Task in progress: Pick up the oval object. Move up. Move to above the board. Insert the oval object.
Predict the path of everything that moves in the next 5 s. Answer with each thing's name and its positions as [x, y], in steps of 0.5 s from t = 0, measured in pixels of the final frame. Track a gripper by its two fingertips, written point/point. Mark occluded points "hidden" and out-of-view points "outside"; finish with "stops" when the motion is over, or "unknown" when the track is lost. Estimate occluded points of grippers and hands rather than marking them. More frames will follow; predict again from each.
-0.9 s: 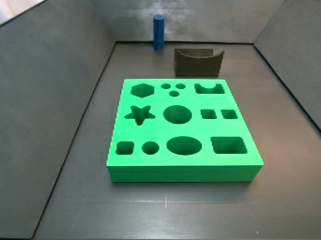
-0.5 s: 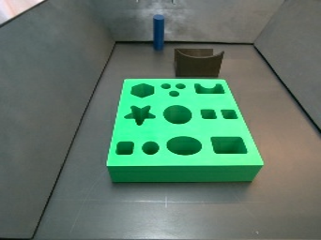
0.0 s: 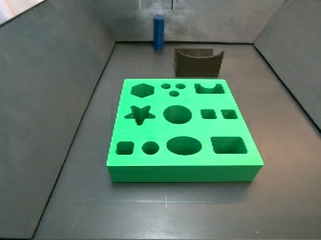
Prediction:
blue oval peg: [159, 33] [159, 33] [158, 33] [158, 33] [158, 31] [157, 21] [155, 10] [154, 0] hidden hidden hidden
gripper: [172, 10]/[144, 10] [170, 21]/[145, 23] [171, 26]/[147, 28] [164, 27]/[154, 28] [165, 27]/[154, 28] [164, 19]/[153, 20] [163, 3]/[151, 3] outside outside outside outside

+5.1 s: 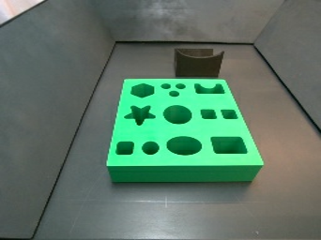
blue oval peg: hidden hidden hidden hidden [157, 0] [156, 6] [162, 26] [181, 55] [184, 79] [184, 98] [187, 109]
gripper: outside outside outside outside outside outside [183, 3]/outside [203, 46]/[173, 39] [201, 75]/[180, 63] [189, 100]/[179, 84] [186, 110]/[182, 94]

